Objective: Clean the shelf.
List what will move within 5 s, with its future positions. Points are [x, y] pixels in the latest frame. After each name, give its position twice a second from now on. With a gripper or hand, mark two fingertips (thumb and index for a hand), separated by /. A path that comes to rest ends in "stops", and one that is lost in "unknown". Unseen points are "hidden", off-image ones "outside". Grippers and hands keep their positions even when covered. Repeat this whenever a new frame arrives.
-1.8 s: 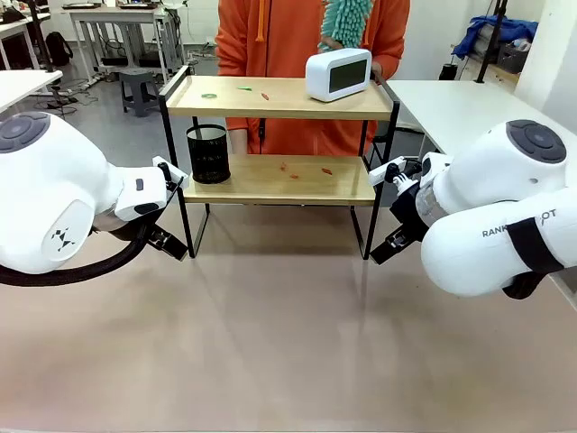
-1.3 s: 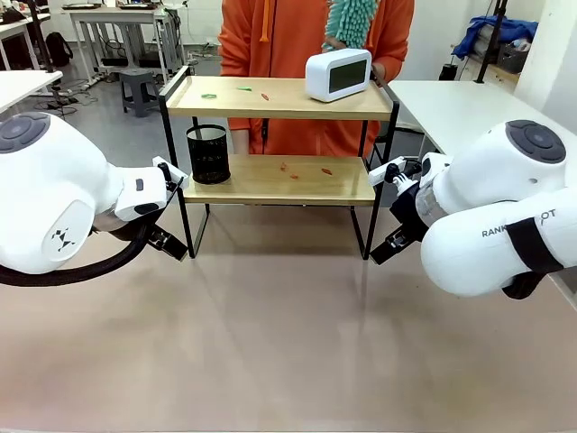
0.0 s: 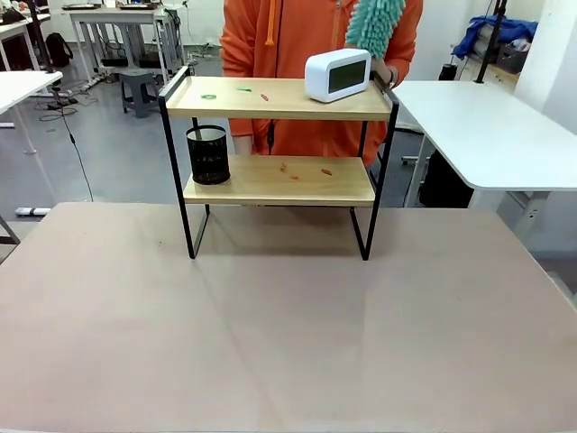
turquoise microfiber duster: [374, 27] [437, 44] [442, 99] [438, 102] [435, 106] [433, 103] [426, 100] [432, 99] [437, 97] [442, 96] [475, 126]
hand on the left: [250, 170]/[244, 182] [248, 169]/[243, 181] [244, 167]/[239, 180] [244, 167]/[239, 180] [244, 167]/[239, 180] [247, 167]/[241, 180] [250, 167]/[244, 180] [247, 167]/[242, 179] [244, 166]/[239, 179] [242, 166]/[236, 179] [243, 156]/[225, 163]
hand on the right: [371, 54]/[347, 46] [395, 69]/[374, 70] [399, 90]/[389, 106] [399, 92]/[389, 108] [398, 93]/[388, 110] [398, 92]/[387, 109] [397, 89]/[386, 106] [393, 122]/[389, 137] [389, 154]/[392, 167] [386, 187]/[395, 198] [374, 179]/[381, 191]
robot's right gripper: outside outside outside outside [503, 159]/[497, 107] [473, 150]/[470, 98] [459, 125]/[459, 122] [456, 124]/[456, 107] [454, 120]/[454, 113] [467, 116]/[467, 110] outside

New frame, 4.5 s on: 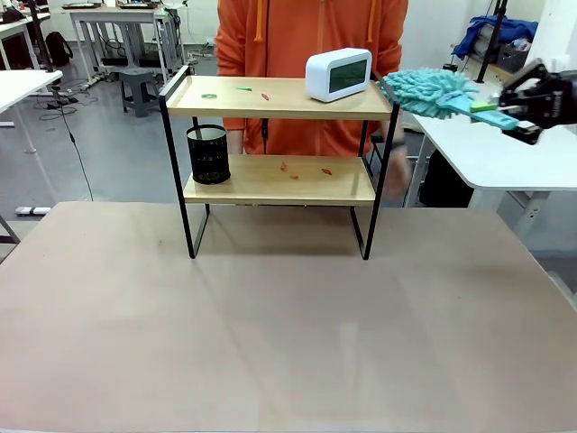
turquoise microfiber duster: [442, 96] [475, 126] [508, 157] [527, 176] [527, 176] [521, 180] [489, 193] [442, 205] [416, 207] [389, 183] [373, 170]
black mesh pen holder: [208, 154] [208, 154] [208, 154] [218, 141] [242, 109] [264, 70] [277, 39] [284, 33] [304, 23] [320, 21] [328, 21]
hand on the left: [242, 166]/[236, 179] [243, 156]/[225, 163] [244, 147]/[214, 147] [244, 131]/[218, 128] [244, 105]/[246, 106] [248, 69]/[267, 71] [256, 36]/[275, 35] [262, 30]/[281, 29] [282, 19]/[302, 16] [301, 17]/[321, 14] [309, 17]/[329, 15]
hand on the right: [386, 187]/[395, 198] [374, 179]/[381, 191] [362, 171]/[368, 184] [355, 165]/[360, 179] [355, 163]/[360, 177] [356, 164]/[361, 178] [358, 167]/[362, 180] outside [374, 170]/[378, 185] [379, 178]/[382, 194] [380, 182]/[384, 198]
robot's right gripper: [467, 116]/[467, 110] outside outside outside outside outside outside [531, 264]/[527, 265] [511, 260]/[508, 261] [444, 226]/[439, 226] [412, 205]/[407, 205]

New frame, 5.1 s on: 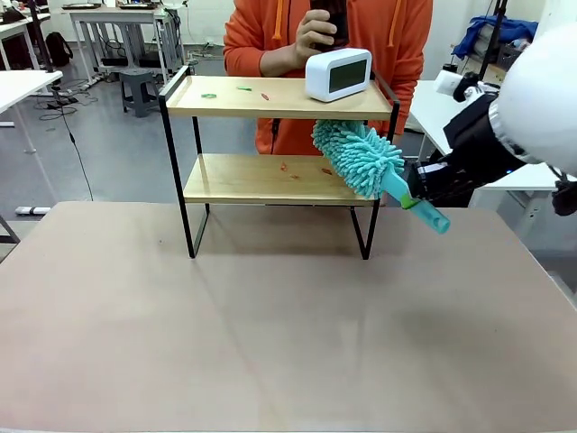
turquoise microfiber duster: [370, 168] [358, 171] [346, 175] [322, 186] [298, 219] [363, 220] [462, 198] [535, 177] [535, 182] [534, 180] [533, 167]
black mesh pen holder: [329, 22] [331, 21] [332, 21] [333, 21] [334, 21] [333, 22] [331, 23] [313, 54] [261, 119] [223, 147] [223, 147]
white digital clock: [338, 75] [338, 75] [338, 75] [338, 75] [338, 75] [338, 75] [338, 75] [338, 75] [338, 75] [338, 75] [329, 62]
orange paper scrap: [283, 167] [283, 167] [283, 167] [265, 177] [224, 267] [214, 297] stops
small orange paper scrap: [294, 177] [294, 177] [294, 177] [273, 185] [244, 257] [237, 280] stops
red paper scrap: [326, 171] hidden hidden hidden [228, 271] stops
hand on the left: [310, 17]/[330, 15] [312, 17]/[332, 15] [314, 16]/[333, 15] [315, 16]/[334, 14] [316, 16]/[334, 14] [315, 17]/[333, 15] [313, 18]/[331, 16] [295, 49]/[313, 50] [241, 112]/[271, 118] [250, 99]/[289, 95] [318, 34]/[343, 17]
robot's right gripper: [409, 205]/[404, 205] [397, 205]/[391, 204] [382, 214]/[376, 213] [358, 219]/[352, 218] [364, 245]/[361, 246] [470, 267]/[471, 266] outside outside outside stops

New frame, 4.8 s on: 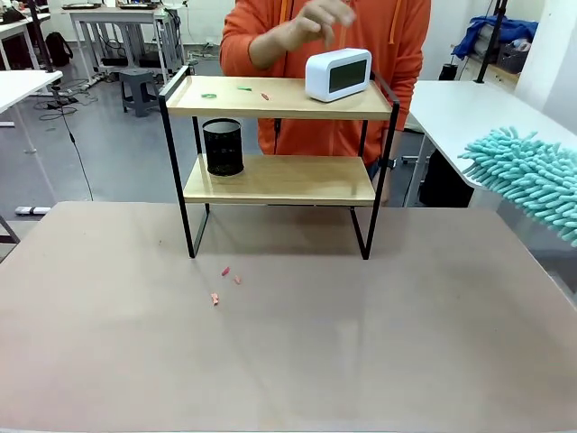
turquoise microfiber duster: [534, 180] [532, 147] [522, 117] [483, 101] [444, 85] [391, 68] [351, 70] [313, 81] [273, 91] [266, 115] [336, 120]
white digital clock: [338, 75] [315, 43] [295, 18] [286, 15] [277, 12] [278, 8] [292, 6] [308, 4] [314, 4] stops
wide green paper scrap: [209, 96] [209, 96] [209, 96] [209, 96] [209, 96] [209, 96] [209, 96] [209, 96] [209, 96] hidden [202, 269]
thin green paper scrap: [244, 88] [244, 88] [244, 88] [244, 88] [244, 88] [244, 88] [244, 88] [238, 89] [225, 89] hidden [194, 283]
thin red paper scrap: [265, 97] [265, 97] [265, 97] [265, 97] [265, 97] [265, 97] [265, 97] [255, 98] [233, 127] [215, 263] [206, 259]
hand on the left: [328, 41]/[352, 20] [303, 22]/[330, 13] [281, 7]/[310, 8] [272, 5]/[300, 5] [262, 3]/[291, 3] [264, 1]/[292, 1] [278, 0]/[305, 0] [293, 0]/[319, 0] [299, 0]/[325, 0] stops
hand on the right: [375, 188]/[380, 204] [371, 187]/[375, 202] [367, 185]/[369, 199] [361, 178]/[364, 192] [355, 170]/[358, 184] [354, 169]/[358, 183] [361, 176]/[364, 191] [368, 185]/[371, 200] [371, 188]/[374, 202] stops
robot's right gripper: outside outside outside [539, 166]/[536, 164] [544, 167]/[540, 165] [439, 107]/[433, 105] [393, 97]/[387, 95] [356, 115]/[350, 114] [317, 122]/[311, 121] [355, 133]/[352, 131] [472, 153]/[475, 149]

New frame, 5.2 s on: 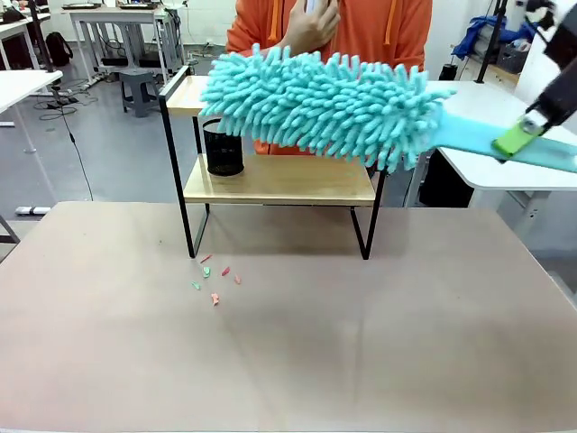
turquoise microfiber duster: [365, 117] [484, 106] [523, 173] [524, 171] [524, 170] [532, 126] [496, 90] [444, 130] [388, 210] [345, 239] [338, 226]
white digital clock: [316, 4] [318, 3] [322, 3] [336, 44] [339, 69] stops
hand on the left: [302, 0]/[327, 0] [304, 0]/[329, 0] [307, 0]/[333, 0] [316, 36]/[342, 29] [336, 39]/[334, 11] [284, 123]/[277, 120] [262, 165]/[256, 178] outside [244, 165]/[238, 178] outside outside
robot's left gripper: outside outside outside outside outside outside outside/[25, 137] [2, 116]/[82, 140] [67, 121]/[131, 146] [181, 151]/[229, 174] [211, 193]/[257, 211]
robot's right gripper: [495, 154]/[498, 149] outside outside outside outside outside outside outside outside [555, 230]/[565, 227] [529, 210]/[536, 206]

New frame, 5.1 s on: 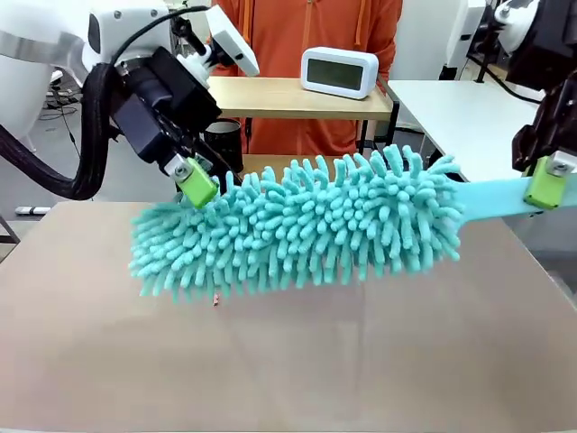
turquoise microfiber duster: [338, 222] [335, 207] [336, 207] [337, 208] [336, 214] [324, 226] [275, 207] [142, 127] [37, 86] [57, 171] [66, 193]
hand on the left: outside outside outside outside [244, 165]/[237, 178] [245, 165]/[239, 178] [245, 165]/[239, 178] [245, 165]/[239, 178] [245, 165]/[239, 178] [186, 167]/[184, 182] [128, 163]/[121, 168]
robot's left gripper: [211, 200]/[258, 217] [207, 231]/[253, 241] [226, 240]/[253, 245] [240, 245]/[249, 247] [240, 248]/[248, 249] [221, 272]/[229, 273] [192, 258]/[201, 260] [137, 143]/[148, 146] [4, 129]/[9, 133] [64, 189]/[63, 196] [73, 198]/[72, 206]
robot's right gripper: [527, 208]/[535, 204] [519, 196]/[526, 191] [519, 196]/[526, 192] [523, 200]/[530, 195] [511, 207]/[558, 172] [503, 154]/[534, 98] [493, 219]/[501, 169] stops

